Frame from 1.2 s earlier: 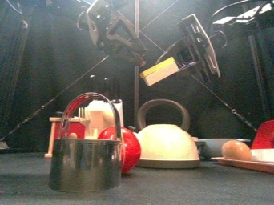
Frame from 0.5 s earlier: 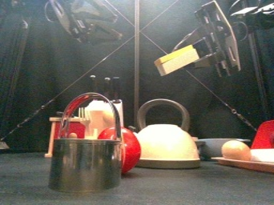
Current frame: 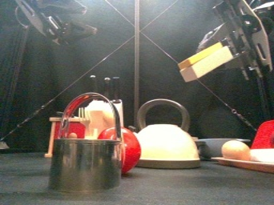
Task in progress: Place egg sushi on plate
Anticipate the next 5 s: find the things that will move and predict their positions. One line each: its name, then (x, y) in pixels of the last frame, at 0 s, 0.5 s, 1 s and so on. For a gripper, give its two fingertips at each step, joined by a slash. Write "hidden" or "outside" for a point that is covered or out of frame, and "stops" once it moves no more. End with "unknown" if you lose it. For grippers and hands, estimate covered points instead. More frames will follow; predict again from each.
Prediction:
left gripper: (86, 10)/(96, 31) (81, 14)/(92, 35) (77, 17)/(89, 39) (75, 20)/(87, 41) (75, 21)/(86, 42) (75, 21)/(86, 42) (75, 21)/(86, 43) (75, 22)/(86, 43) stops

